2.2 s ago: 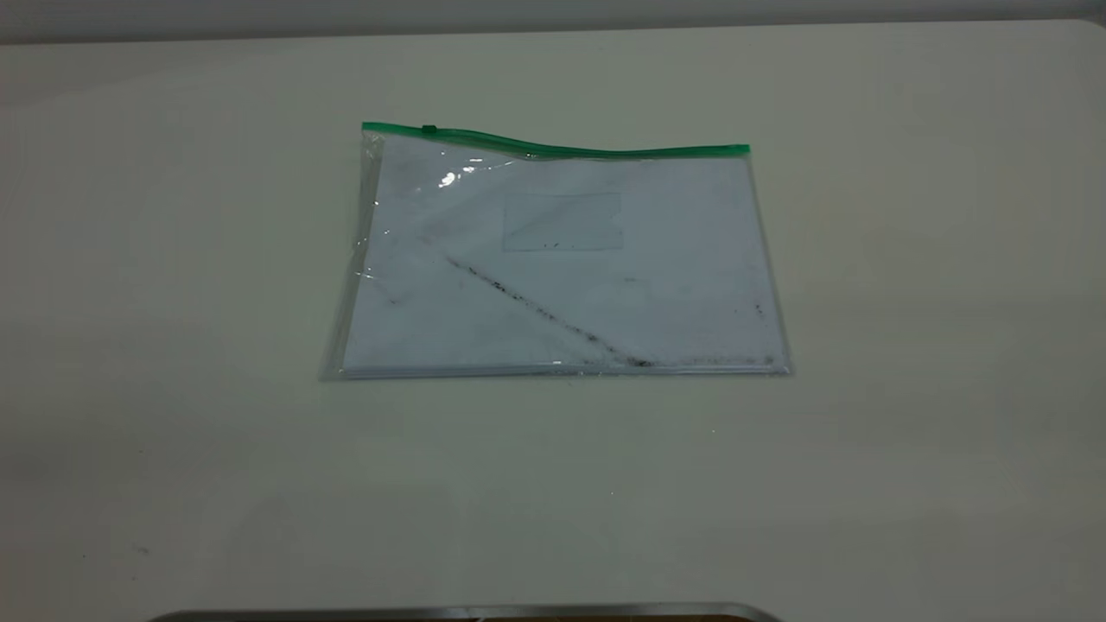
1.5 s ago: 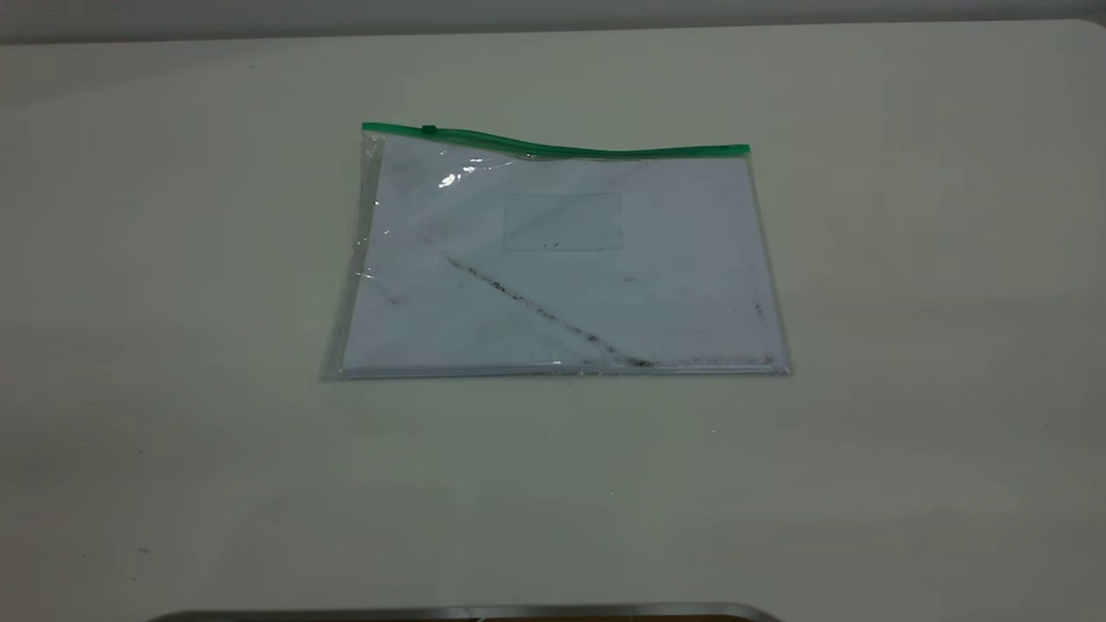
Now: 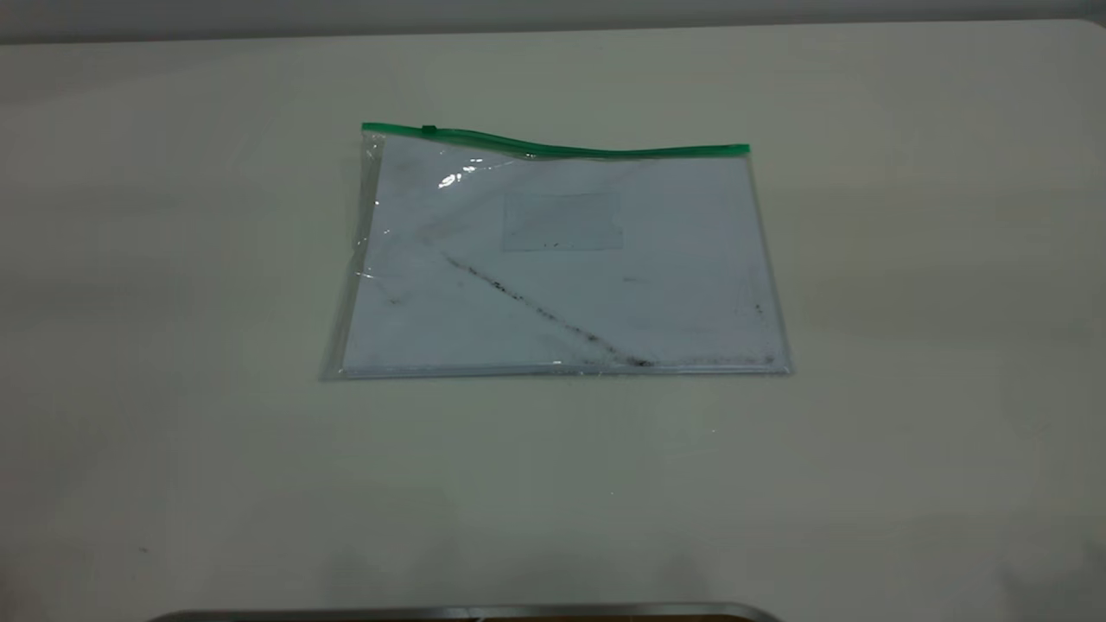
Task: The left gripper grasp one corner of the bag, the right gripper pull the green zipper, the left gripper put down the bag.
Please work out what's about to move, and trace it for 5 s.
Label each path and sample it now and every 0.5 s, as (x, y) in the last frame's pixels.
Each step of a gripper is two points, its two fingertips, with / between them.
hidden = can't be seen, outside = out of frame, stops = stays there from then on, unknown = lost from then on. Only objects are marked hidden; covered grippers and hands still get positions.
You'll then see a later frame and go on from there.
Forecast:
clear plastic bag with green zipper: (563, 259) (563, 259) (563, 259) (563, 259) (563, 257) (527, 228) (510, 219) (519, 232) (536, 254) (543, 263) (541, 263)
robot's left gripper: outside outside (167, 116)/(228, 112) (344, 138)/(384, 128) (414, 186)/(449, 178) (427, 151)/(430, 151) (407, 50)/(408, 53) (443, 73)/(442, 77) (459, 90)/(458, 94) (467, 96)/(466, 100) (467, 97)/(466, 100)
robot's right gripper: outside (967, 8)/outside (693, 29)/(751, 20) outside outside outside outside (489, 22)/(514, 14) (469, 21)/(495, 14) (459, 34)/(482, 29) (480, 40)/(481, 40)

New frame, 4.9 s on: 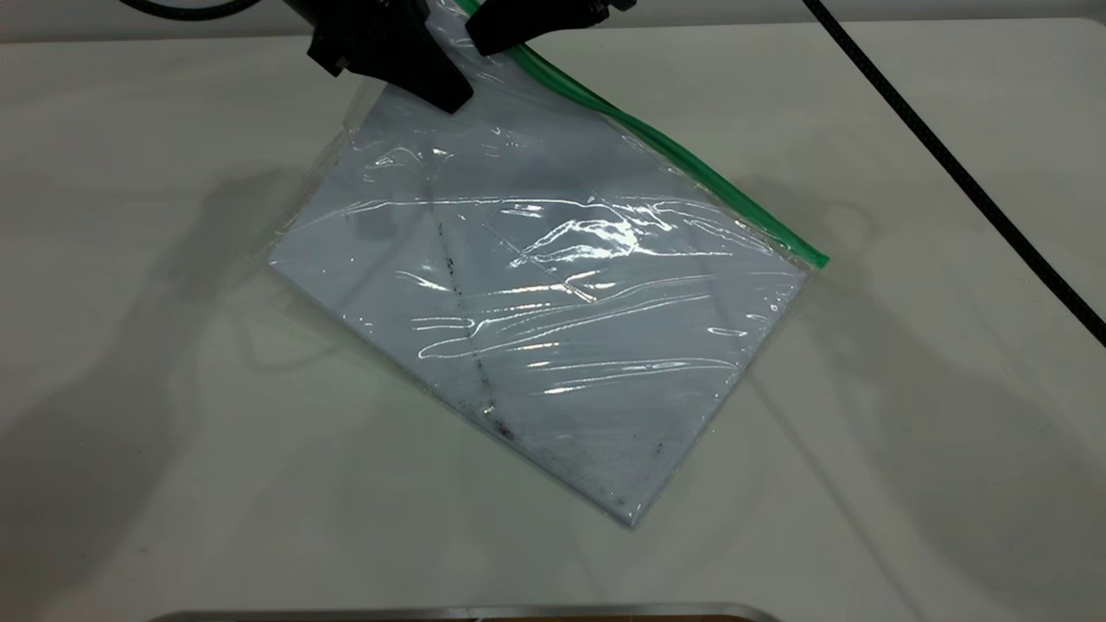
clear plastic bag with green zipper: (543, 263) (534, 265) (450, 240) (415, 217) (405, 204) (398, 189) (386, 131) (384, 76) (381, 33) (394, 127) (484, 271)
robot's left gripper: (468, 96)/(467, 100) (462, 94)/(462, 97) (455, 49)/(455, 51) (455, 3)/(454, 6) outside outside outside outside outside outside (504, 94)/(513, 95)
robot's right gripper: (475, 38)/(480, 37) (486, 46)/(487, 46) (506, 47)/(508, 46) (516, 48)/(518, 48) (509, 59)/(511, 59) (510, 94)/(513, 94) (564, 178)/(566, 177) (596, 236)/(598, 234) (590, 198)/(607, 187) (586, 66)/(599, 64) outside

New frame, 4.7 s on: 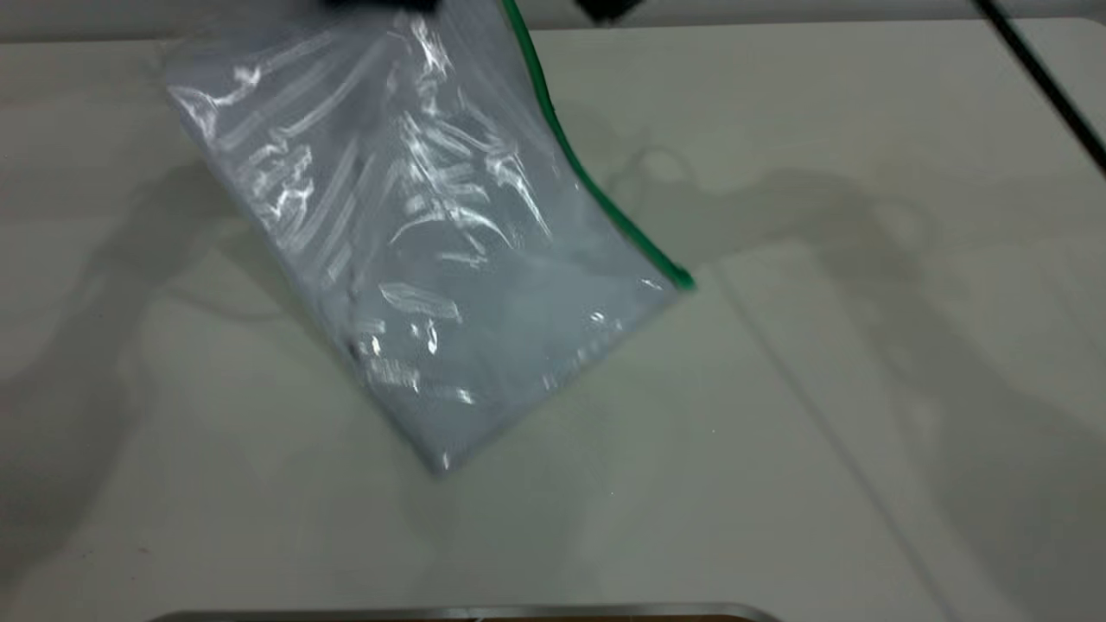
clear plastic bag with green zipper: (420, 194) (521, 314) (542, 348) stops
robot's left gripper: (448, 8)/(450, 9) (505, 84)/(523, 87) outside outside outside outside outside outside outside outside outside

